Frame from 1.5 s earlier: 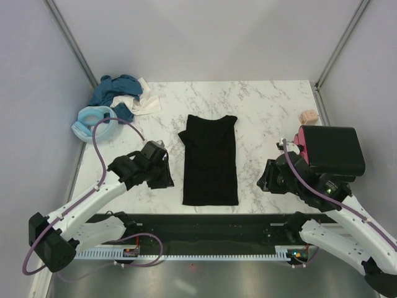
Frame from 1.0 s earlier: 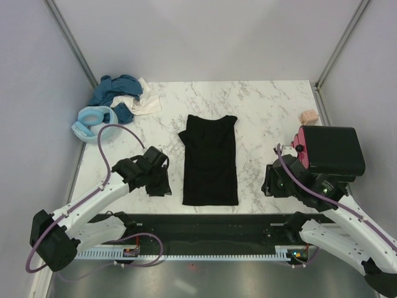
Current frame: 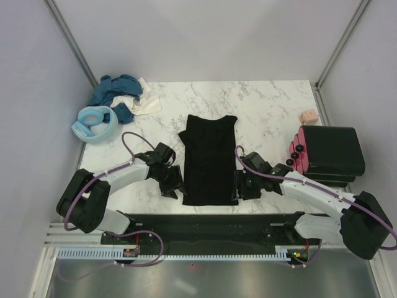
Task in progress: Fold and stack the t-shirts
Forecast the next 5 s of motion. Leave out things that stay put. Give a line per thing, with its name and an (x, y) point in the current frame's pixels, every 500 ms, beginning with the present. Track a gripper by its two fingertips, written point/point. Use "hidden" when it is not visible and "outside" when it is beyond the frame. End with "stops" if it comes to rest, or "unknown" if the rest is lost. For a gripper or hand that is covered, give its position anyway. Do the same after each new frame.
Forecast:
black t-shirt: (210, 161) (210, 161) (210, 161) (209, 161) (209, 156) (209, 145) (209, 139) (209, 135) stops
robot's left gripper: (178, 197)/(187, 193) (182, 199)/(191, 195) (184, 200)/(192, 196) (186, 200)/(186, 200) (189, 189)/(189, 189) (193, 159)/(193, 159) (190, 136)/(190, 136) (194, 118)/(194, 118) (196, 119)/(196, 119) (192, 116)/(196, 115) (196, 115)/(200, 114)
robot's right gripper: (232, 199)/(241, 199) (233, 204)/(243, 204) (221, 203)/(230, 204) (228, 202)/(228, 202) (231, 195)/(231, 195) (228, 172)/(228, 172) (229, 147)/(229, 147) (230, 130)/(230, 130) (229, 130)/(229, 130) (225, 120)/(233, 120) (222, 104)/(227, 104)

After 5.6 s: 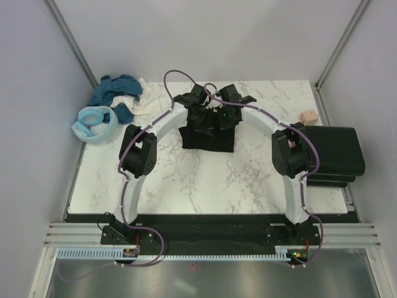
robot's left gripper: (214, 135)/(214, 135) (214, 145)/(214, 145) (209, 151)/(209, 151) (207, 111)/(207, 111) (204, 113)/(204, 113) (203, 119)/(203, 119) (202, 128)/(202, 128) (199, 123)/(200, 123) (186, 117)/(186, 117) (195, 139)/(195, 139) (192, 155)/(192, 155)
robot's right gripper: (222, 130)/(222, 130) (222, 133)/(222, 133) (220, 110)/(224, 110) (210, 120)/(210, 120) (217, 132)/(217, 132) (225, 154)/(225, 154) (227, 156)/(227, 156) (237, 161)/(237, 161) (227, 117)/(227, 117) (228, 127)/(228, 127) (227, 126)/(227, 126)

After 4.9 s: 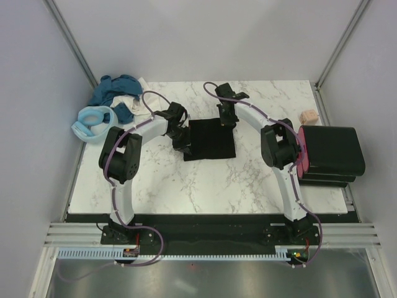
black t-shirt: (210, 139) (211, 138) (212, 137) (212, 137) (212, 137) (213, 136) (222, 129) (231, 122) (237, 117) (241, 113) (242, 112)
robot's left gripper: (192, 154)/(192, 154) (191, 154)/(191, 154) (183, 143)/(183, 143) (183, 135)/(183, 135) (178, 139)/(179, 138) stops
robot's right gripper: (227, 126)/(227, 126) (229, 125)/(229, 125) (233, 107)/(240, 107) (229, 140)/(235, 139) (212, 127)/(218, 127) (209, 138)/(209, 138) (214, 135)/(214, 135) (231, 121)/(231, 121) (241, 113)/(241, 113) (245, 104)/(247, 104) (232, 102)/(236, 102)

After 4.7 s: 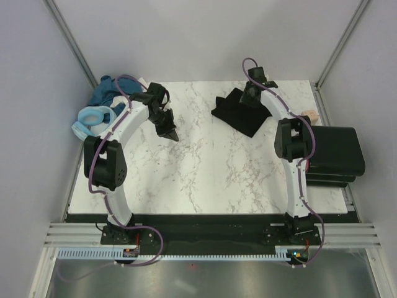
black t-shirt: (242, 112) (242, 112) (242, 112) (244, 110) (246, 107) (246, 107) (246, 107) (246, 107) (256, 106) (260, 107) (261, 107)
robot's right gripper: (241, 104)/(246, 106) (228, 111)/(228, 111) (233, 124)/(233, 124) (243, 132)/(243, 132) (255, 124)/(255, 124) (245, 105)/(246, 106) (232, 118)/(232, 118) (232, 119)/(232, 119) (247, 120)/(247, 120) (252, 120)/(253, 121) (233, 89)/(233, 89)

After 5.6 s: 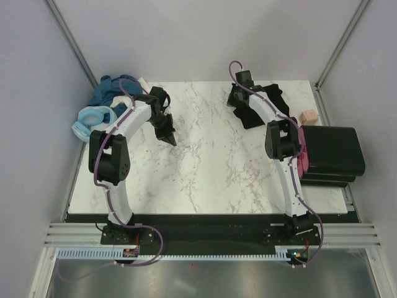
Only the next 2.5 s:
black t-shirt: (261, 107) (261, 107) (264, 106) (267, 106) stops
robot's right gripper: (228, 105)/(228, 105) (231, 105)/(231, 105) (240, 103)/(240, 103) (243, 101)/(243, 101) (243, 98)/(247, 100) (230, 99)/(234, 101)

